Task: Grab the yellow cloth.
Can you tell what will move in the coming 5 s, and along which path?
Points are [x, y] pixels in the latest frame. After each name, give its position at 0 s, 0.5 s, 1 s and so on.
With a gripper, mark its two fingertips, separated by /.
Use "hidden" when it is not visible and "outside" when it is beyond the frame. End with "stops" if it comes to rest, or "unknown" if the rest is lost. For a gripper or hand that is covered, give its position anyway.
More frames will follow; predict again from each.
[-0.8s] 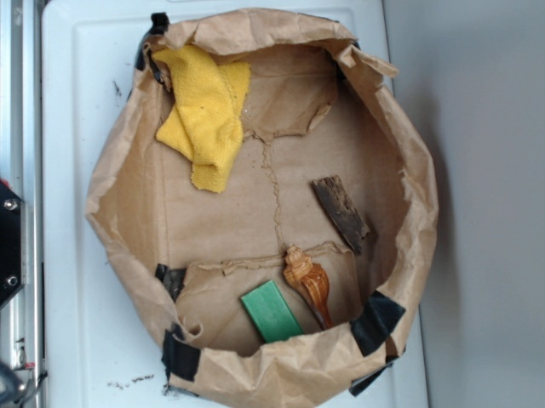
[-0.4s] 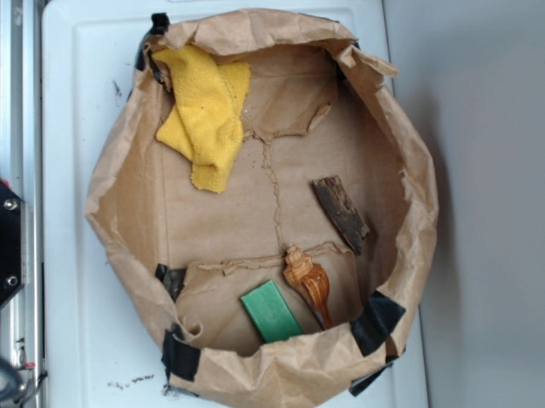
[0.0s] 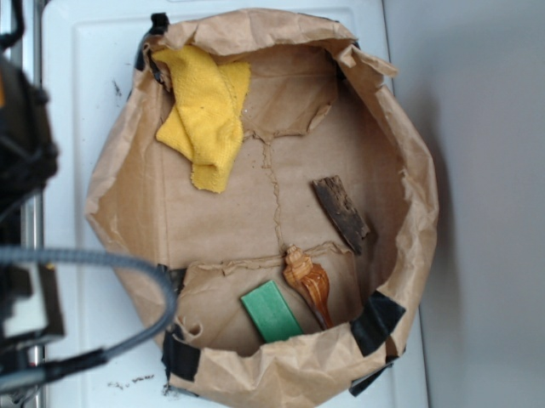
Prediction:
robot gripper: outside outside [230, 141]/[293, 148] [281, 136]/[342, 148] [259, 153]/[317, 160] [233, 160]/[283, 172] [249, 161]/[295, 172] [234, 153]/[283, 166] [206, 135]/[253, 154] [199, 126]/[239, 144] [210, 126]/[241, 139]

